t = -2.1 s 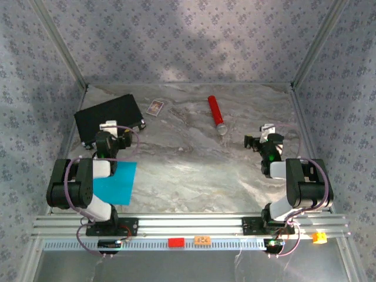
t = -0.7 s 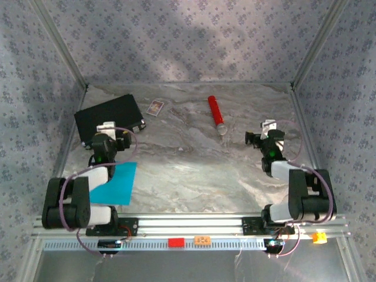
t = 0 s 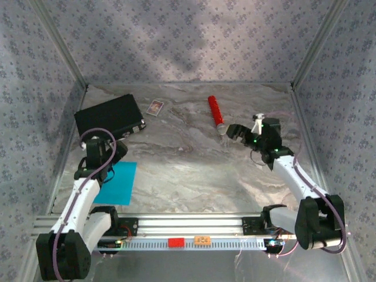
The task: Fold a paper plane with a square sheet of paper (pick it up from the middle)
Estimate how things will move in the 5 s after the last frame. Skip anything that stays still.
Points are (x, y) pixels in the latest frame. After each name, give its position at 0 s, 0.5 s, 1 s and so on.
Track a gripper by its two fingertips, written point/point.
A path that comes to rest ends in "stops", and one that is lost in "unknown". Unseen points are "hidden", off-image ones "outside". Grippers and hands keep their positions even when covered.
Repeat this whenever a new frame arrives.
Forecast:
blue square paper sheet: (110, 182) (111, 182) (117, 180) (138, 172) (149, 169) (158, 168) (170, 168) (180, 170) stops
robot's left gripper: (106, 161)/(121, 147) (114, 175)/(127, 160) (121, 177)/(134, 163) (149, 168)/(160, 153) (148, 159)/(165, 150) (148, 164)/(165, 158) (168, 166)/(184, 155) (170, 162)/(189, 156) (170, 163)/(190, 164) (171, 165)/(191, 166) (170, 166)/(190, 168)
robot's right gripper: (228, 129)/(243, 136) (207, 142)/(222, 145) (203, 143)/(218, 147) (205, 145)/(220, 151) (206, 145)/(221, 151) (205, 146)/(220, 152) (208, 144)/(224, 151) (215, 146)/(230, 154) stops

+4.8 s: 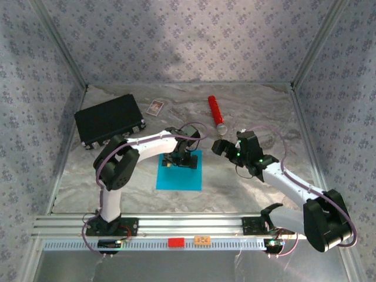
blue square paper sheet: (180, 170) (180, 170) (180, 170) (180, 170) (180, 170) (184, 168) (198, 164) (206, 163) (204, 165) (201, 166) (198, 167)
robot's left gripper: (171, 166)/(190, 168) (170, 166)/(190, 168) (170, 167)/(190, 168) (170, 167)/(190, 168) (171, 167)/(188, 168) (179, 164)/(186, 164) (195, 155)/(201, 152) (202, 162)/(207, 158) (197, 164)/(202, 160) (191, 166)/(200, 163) (188, 165)/(196, 164)
robot's right gripper: (215, 146)/(230, 155) (215, 146)/(230, 155) (215, 146)/(230, 155) (215, 146)/(230, 155) (215, 146)/(230, 155) (218, 146)/(233, 155) (226, 142)/(241, 153) (227, 145)/(241, 156) (224, 146)/(237, 156) (221, 148)/(235, 158) (218, 148)/(232, 158)

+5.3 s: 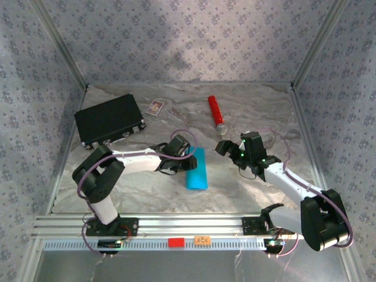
robot's right gripper: (218, 148)/(232, 158) (218, 148)/(232, 158) (217, 148)/(232, 158) (217, 148)/(232, 158) (217, 149)/(232, 158) (217, 150)/(231, 159) (216, 150)/(230, 159) (213, 151)/(228, 160) (211, 153)/(222, 160) (208, 161)/(208, 161) (200, 164)/(201, 164)

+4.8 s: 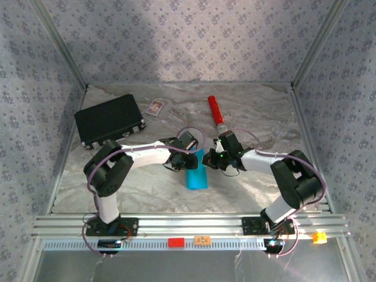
blue square paper sheet: (196, 169) (196, 169) (196, 169) (200, 168) (204, 167) stops
robot's left gripper: (184, 166)/(193, 166) (184, 166)/(193, 166) (184, 166)/(194, 166) (185, 157)/(196, 156) (200, 156)/(200, 156) (202, 160)/(202, 160) (198, 166)/(198, 166) (197, 161)/(197, 161) (196, 160)/(196, 160) (197, 157)/(197, 157) (194, 153)/(194, 153)

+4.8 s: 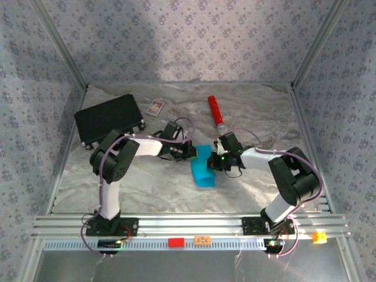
robot's left gripper: (196, 156)/(196, 156) (193, 151)/(193, 151) (194, 147)/(194, 147) (192, 144)/(192, 144) (192, 141)/(193, 141) (198, 165)/(199, 164) (196, 170)/(196, 170) (197, 167)/(197, 167) (195, 174)/(195, 174) (194, 173)/(194, 173) (197, 177)/(197, 177)

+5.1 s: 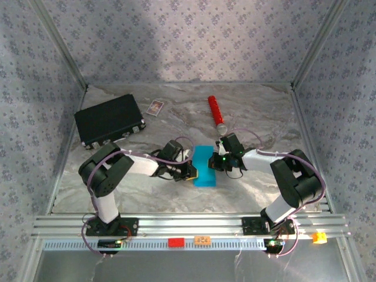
robot's left gripper: (197, 177)/(197, 177) (197, 177)/(197, 177) (198, 181)/(198, 181) (194, 187)/(194, 187) (193, 180)/(193, 180) (197, 168)/(197, 168) (196, 169)/(196, 169) (198, 149)/(198, 149) stops
robot's right gripper: (210, 166)/(210, 166) (210, 166)/(210, 166) (210, 166)/(210, 166) (210, 166)/(210, 166) (210, 166)/(210, 166) (210, 166)/(210, 166) (210, 166)/(210, 166) (210, 166)/(210, 166) (209, 167)/(210, 167) (214, 172)/(219, 174) (214, 182)/(219, 185)

